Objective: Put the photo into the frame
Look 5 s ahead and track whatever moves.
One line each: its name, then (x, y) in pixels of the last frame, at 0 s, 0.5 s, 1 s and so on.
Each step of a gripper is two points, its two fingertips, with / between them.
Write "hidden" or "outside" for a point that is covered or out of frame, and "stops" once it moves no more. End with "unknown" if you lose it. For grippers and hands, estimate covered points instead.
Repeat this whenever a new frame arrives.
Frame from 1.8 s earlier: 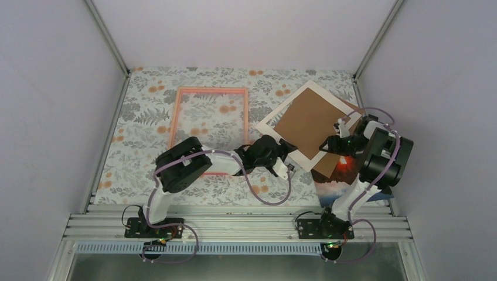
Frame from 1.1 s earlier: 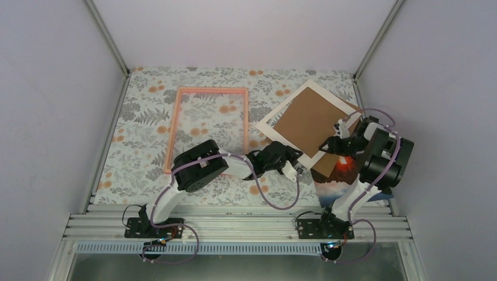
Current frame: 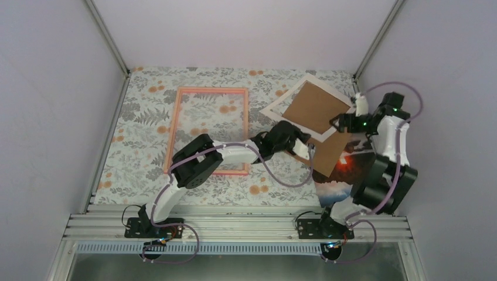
cream mat border: (310, 108) (272, 92) (233, 76) (234, 101) (236, 109) (236, 109) (236, 109) (236, 109) (234, 108) (228, 110) (220, 115)
robot's left gripper: (310, 135)/(309, 135) (279, 66)/(279, 67) (203, 46)/(203, 46) (209, 102)/(209, 102) (219, 104)/(219, 105) (215, 93)/(228, 114) (199, 73)/(219, 87) (191, 72)/(213, 81) (181, 71)/(204, 78) (177, 74)/(200, 80) (176, 74)/(198, 80)
robot's right gripper: (331, 122)/(346, 122) (330, 111)/(348, 110) (328, 110)/(344, 110) (317, 113)/(330, 112) (263, 118)/(270, 100) (272, 114)/(285, 109) (270, 116)/(278, 129) (261, 114)/(266, 127) (261, 114)/(263, 117) (254, 100)/(254, 100) (246, 104)/(247, 104)

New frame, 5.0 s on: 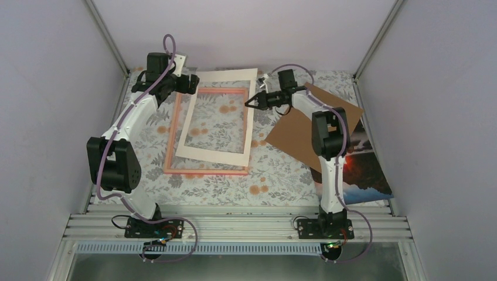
cream mat border: (219, 116) (209, 126) stops
sunset photo with white back: (346, 163) (346, 163) (346, 163) (346, 163) (346, 163) (346, 163) (346, 163) (346, 163) (346, 163) (345, 162) (337, 155)
robot's left gripper: (176, 74)/(198, 80) (175, 75)/(198, 81) (174, 75)/(197, 81) (174, 76)/(196, 82) (173, 76)/(196, 82) (171, 80)/(193, 86) (170, 80)/(192, 87) (200, 90)/(216, 102) (256, 116)/(262, 133) (270, 122)/(274, 141) (257, 114)/(264, 132)
robot's right gripper: (245, 105)/(245, 105) (233, 114)/(233, 114) (231, 117)/(233, 117) (228, 113)/(239, 115) (233, 116)/(244, 117) (232, 119)/(245, 120) (237, 125)/(246, 124) (253, 118)/(264, 116) (312, 127)/(327, 126) (343, 174)/(358, 170) (334, 175)/(345, 169)

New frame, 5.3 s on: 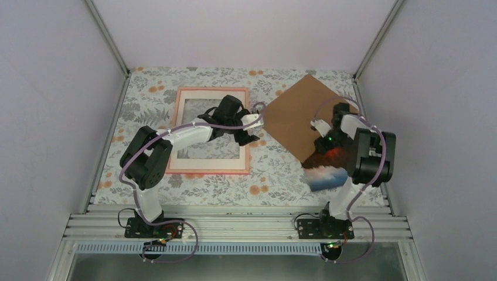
sunset photo with white back: (332, 150) (315, 151) (315, 151) (315, 150) (316, 149) (317, 142) (316, 132) (303, 136) (279, 114) (260, 93) (251, 100)
brown backing board: (306, 117) (297, 109) stops
robot's left gripper: (254, 120)/(259, 139) (280, 143)/(276, 164) (283, 173)/(274, 189) (289, 171)/(281, 182) (298, 164)/(292, 174) (299, 166)/(299, 166) (309, 136)/(309, 137) (282, 105)/(282, 106) (234, 81)/(234, 82) (228, 74)/(228, 75) (219, 75)/(219, 76)
robot's right gripper: (316, 154)/(326, 148) (312, 155)/(321, 152) (310, 162)/(318, 160) (310, 163)/(318, 161) (310, 163)/(317, 161) (312, 153)/(323, 151) (353, 78)/(375, 71) (361, 58)/(389, 47) (333, 95)/(346, 82) (300, 115)/(311, 96) (288, 109)/(294, 97)

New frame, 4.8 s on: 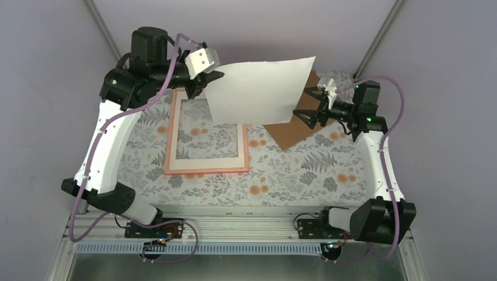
sunset photo with white back: (259, 92) (235, 117) (209, 126) (204, 122) (205, 118) (207, 124) (207, 125) stops
robot's left gripper: (222, 73)/(222, 74) (200, 83)/(200, 84) (180, 86)/(181, 86) (180, 86)/(181, 86) (184, 84)/(185, 84) (184, 90)/(184, 91) (180, 88)/(187, 93) (169, 83)/(188, 94) stops
robot's right gripper: (293, 111)/(305, 91) (269, 125)/(269, 124) (241, 126)/(242, 126) (235, 117)/(236, 117) (237, 116)/(237, 116) (240, 122)/(240, 122) (241, 125)/(241, 124) (241, 125)/(242, 125) (238, 125)/(247, 123) (238, 121)/(245, 118) (229, 119)/(237, 116)

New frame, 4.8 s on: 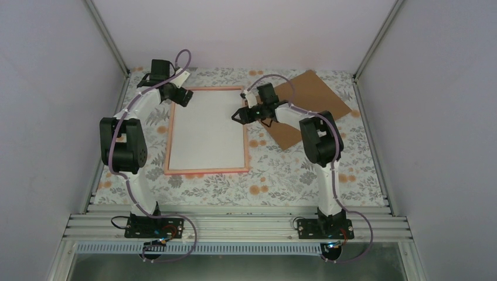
brown backing board: (297, 109) (297, 109) (297, 109) (297, 109) (300, 111) (304, 114) (305, 118) (305, 118) (306, 122) (304, 123) (302, 123)
robot's left gripper: (172, 85)/(191, 97) (173, 86)/(192, 98) (218, 84)/(232, 101) (253, 84)/(267, 96) (255, 97)/(270, 107) (260, 110)/(273, 119) (262, 122)/(276, 129) (262, 106)/(277, 111) (264, 135)/(276, 141) (258, 119)/(272, 122) (269, 118)/(282, 118)
robot's right gripper: (232, 118)/(240, 115) (225, 120)/(233, 117) (259, 102)/(272, 97) (301, 120)/(317, 125) (308, 123)/(324, 132) (320, 129)/(335, 142) (325, 127)/(342, 138) (323, 128)/(339, 139) (324, 127)/(339, 138) (323, 126)/(338, 135) (322, 126)/(335, 133)

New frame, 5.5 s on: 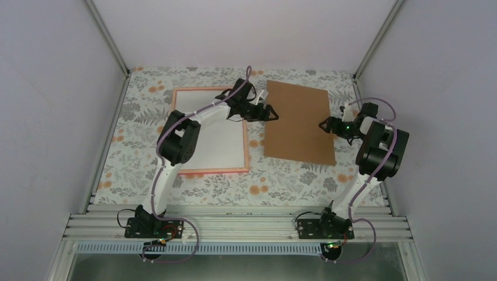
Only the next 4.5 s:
brown backing board: (299, 123) (281, 124) (271, 125) (270, 126) (268, 126) (271, 119) (271, 117) (281, 77) (279, 93) (246, 130)
robot's left gripper: (266, 119)/(279, 118) (243, 123)/(257, 122) (237, 125)/(251, 124) (234, 126)/(249, 124) (235, 128)/(245, 126) (244, 113)/(248, 112) (254, 113)/(254, 113) (262, 83)/(263, 83) (240, 98)/(240, 99) (221, 133)/(221, 134)
robot's right gripper: (318, 127)/(331, 132) (298, 128)/(311, 131) (294, 129)/(306, 132) (293, 130)/(304, 133) (292, 130)/(303, 133) (293, 131)/(303, 134) (292, 135)/(302, 138) (339, 100)/(357, 102) (363, 71)/(389, 71) (318, 82)/(327, 82)

